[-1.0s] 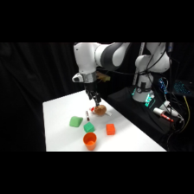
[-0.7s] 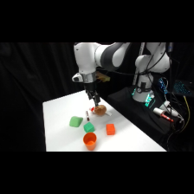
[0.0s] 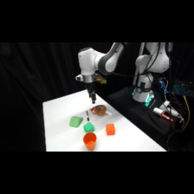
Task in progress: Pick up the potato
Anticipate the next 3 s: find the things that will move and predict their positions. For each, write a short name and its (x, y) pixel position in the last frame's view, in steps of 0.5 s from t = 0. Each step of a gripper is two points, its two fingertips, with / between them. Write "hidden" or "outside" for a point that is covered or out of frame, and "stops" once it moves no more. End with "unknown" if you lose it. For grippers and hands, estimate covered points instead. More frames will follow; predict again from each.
brown plush toy: (100, 110) (100, 110) (100, 110) (100, 110) (99, 103) (96, 95) (94, 93)
robot gripper: (94, 103)/(90, 97) (99, 107)/(96, 101) (101, 112)/(99, 106) (100, 112)/(99, 108) (100, 105)/(99, 103) (96, 96)/(95, 94) (94, 94)/(93, 92)

